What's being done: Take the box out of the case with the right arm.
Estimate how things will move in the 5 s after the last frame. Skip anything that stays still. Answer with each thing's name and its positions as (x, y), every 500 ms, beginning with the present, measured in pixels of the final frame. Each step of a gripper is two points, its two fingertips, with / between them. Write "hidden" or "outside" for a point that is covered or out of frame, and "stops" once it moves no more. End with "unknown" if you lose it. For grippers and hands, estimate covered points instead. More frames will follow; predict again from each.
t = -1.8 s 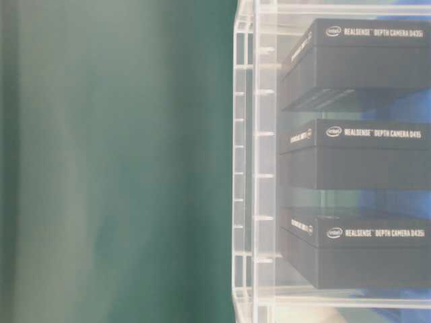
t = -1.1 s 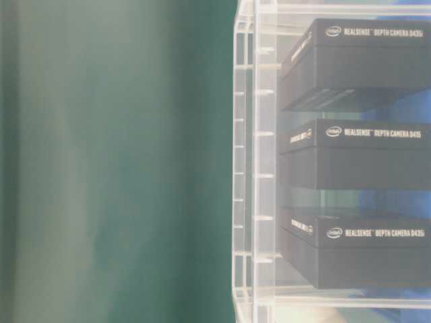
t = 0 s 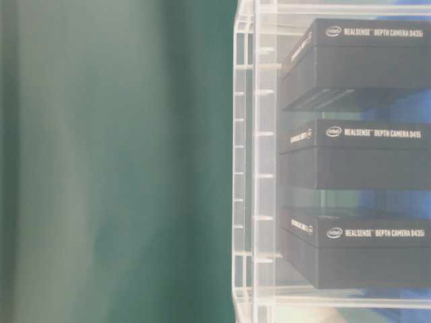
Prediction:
robot's right gripper: outside outside outside outside outside outside outside outside (184, 86)/(189, 9) (193, 186)/(202, 105) (197, 206)/(206, 124)

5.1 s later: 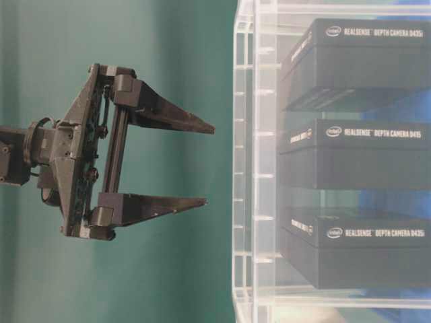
black RealSense D415 box: (356, 154) (356, 154) (356, 154) (356, 154) (356, 154) (356, 154) (356, 154) (355, 154) (290, 161) (195, 150) (142, 144)
robot's right gripper: (197, 206)/(207, 125) (197, 206)/(206, 125) (197, 206)/(206, 124) (216, 199)/(223, 118) (269, 201)/(274, 122) (321, 204)/(324, 123) (325, 196)/(328, 132) (321, 192)/(324, 133) (259, 197)/(262, 137) (165, 184)/(168, 125) (127, 176)/(130, 115)

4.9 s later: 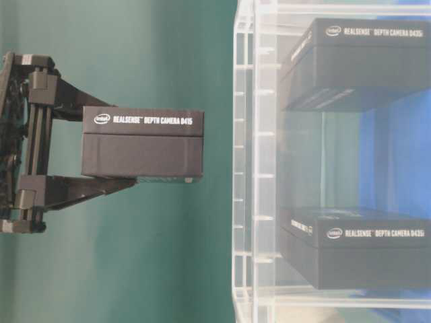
black RealSense D415 box: (143, 144) (140, 144) (139, 142) (139, 141) (139, 141) (134, 139) (113, 130) (99, 107) (90, 89) (138, 94) (295, 104)
robot's right gripper: (127, 176)/(130, 115) (127, 175)/(130, 115) (127, 175)/(129, 115) (127, 175)/(130, 114) (128, 175)/(130, 114) (125, 178)/(127, 115) (104, 178)/(107, 97) (73, 164)/(80, 56) (74, 159)/(80, 52) (111, 167)/(113, 59) (274, 182)/(273, 74)

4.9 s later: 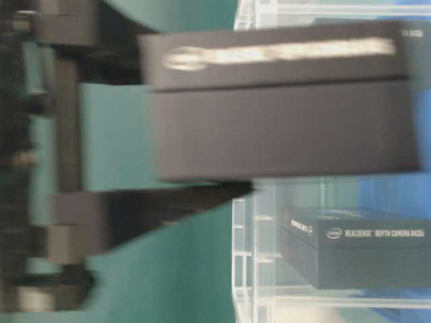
black RealSense D415 box: (281, 102) (345, 110) (408, 118) (412, 127) (414, 132) stops
robot's right gripper: (237, 182)/(235, 74) (407, 174)/(413, 59) outside outside outside (263, 169)/(267, 18) (243, 115)/outside outside outside outside outside

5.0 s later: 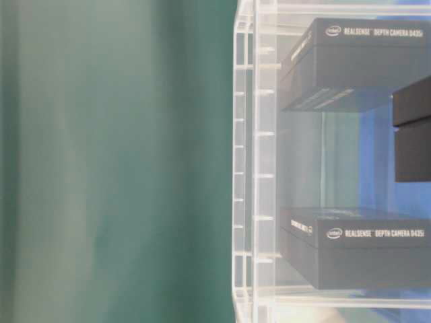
robot's right gripper: outside outside outside outside (202, 18)/outside (197, 155)/(206, 74) (211, 268)/(225, 186) (232, 285)/(246, 202) (242, 285)/(255, 202) stops

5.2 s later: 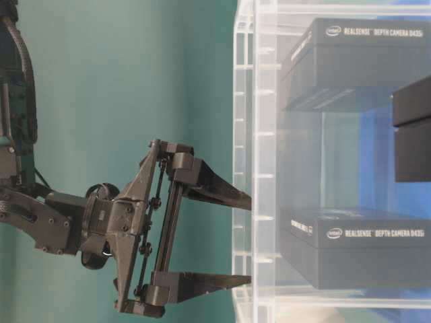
black RealSense D435i box: (358, 247) (358, 247) (358, 247) (358, 247) (358, 247) (359, 246) (346, 250) (270, 250) (175, 235) (160, 236) (160, 236)
robot's right gripper: (243, 285)/(256, 202) (242, 285)/(256, 202) (278, 282)/(287, 199) (313, 283)/(324, 200) (327, 283)/(338, 201) (332, 275)/(341, 212) (316, 278)/(325, 218) (245, 274)/(252, 214) (159, 259)/(166, 198) (145, 260)/(154, 198) (145, 260)/(154, 198)

